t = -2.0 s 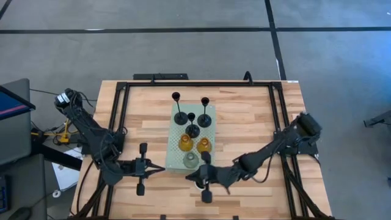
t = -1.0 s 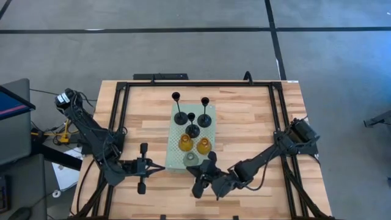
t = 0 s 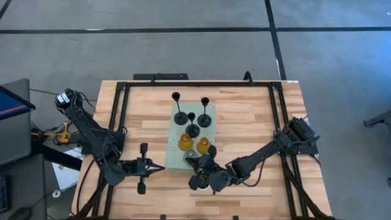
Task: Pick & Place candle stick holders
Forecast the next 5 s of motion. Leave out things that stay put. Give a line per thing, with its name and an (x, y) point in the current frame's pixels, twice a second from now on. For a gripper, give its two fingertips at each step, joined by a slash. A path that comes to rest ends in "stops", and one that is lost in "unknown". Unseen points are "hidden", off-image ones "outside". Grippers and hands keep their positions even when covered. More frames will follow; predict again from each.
robot's left gripper: (164, 169)/(164, 169) (164, 169)/(164, 169) (164, 168)/(164, 168) (174, 148)/(174, 148) (180, 141)/(180, 141) (180, 136)/(180, 136) (175, 144)/(175, 144) (175, 143)/(175, 143) (176, 130)/(176, 130) (180, 129)/(180, 129) (178, 121)/(178, 121)
robot's right gripper: (186, 159)/(186, 159) (187, 163)/(187, 163) (194, 167)/(194, 167) (215, 156)/(215, 156) (220, 152)/(220, 152) (224, 149)/(224, 149) (206, 157)/(206, 157) (205, 154)/(205, 154) (212, 149)/(212, 149) (225, 141)/(225, 141) (236, 124)/(236, 124)

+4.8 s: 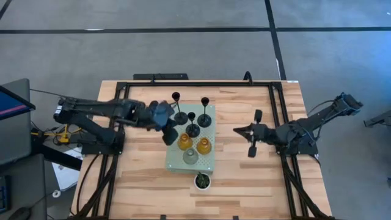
robot's left gripper: (176, 124)/(176, 124) (180, 129)/(181, 129) (178, 134)/(178, 134) (178, 138)/(178, 138) (178, 136)/(179, 137) (177, 132)/(180, 136) (179, 133)/(183, 138) (180, 135)/(183, 138) (180, 136)/(182, 139) (178, 137)/(180, 140) (176, 137)/(178, 140)

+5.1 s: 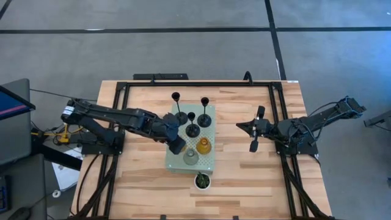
robot's left gripper: (175, 137)/(178, 140) (175, 135)/(176, 136) (173, 134)/(174, 136) (164, 128)/(164, 128) (153, 137)/(153, 137) (149, 144)/(149, 144) (150, 144)/(150, 145) (152, 147)/(152, 147) (151, 146)/(151, 146) (140, 142)/(140, 142) (135, 140)/(135, 141)
robot's right gripper: (236, 125)/(236, 125) (236, 125)/(236, 125) (236, 125)/(236, 125) (236, 125)/(236, 125) (237, 132)/(237, 132) (246, 130)/(246, 130) (247, 128)/(247, 128) (247, 129)/(247, 129) (248, 129)/(248, 129) (257, 124)/(257, 124) (262, 128)/(262, 128)

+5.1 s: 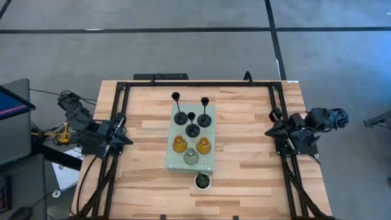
robot's left gripper: (134, 143)/(134, 143) (134, 145)/(134, 145) (135, 146)/(135, 146) (135, 146)/(135, 146) (135, 146)/(135, 146) (132, 150)/(132, 150) (133, 158)/(133, 158) (137, 167)/(137, 168) (146, 159)/(146, 160) (151, 151)/(150, 151) (156, 135)/(156, 136)
robot's right gripper: (264, 133)/(264, 133) (259, 136)/(259, 136) (252, 141)/(252, 141) (250, 149)/(250, 149) (253, 154)/(253, 154) stops

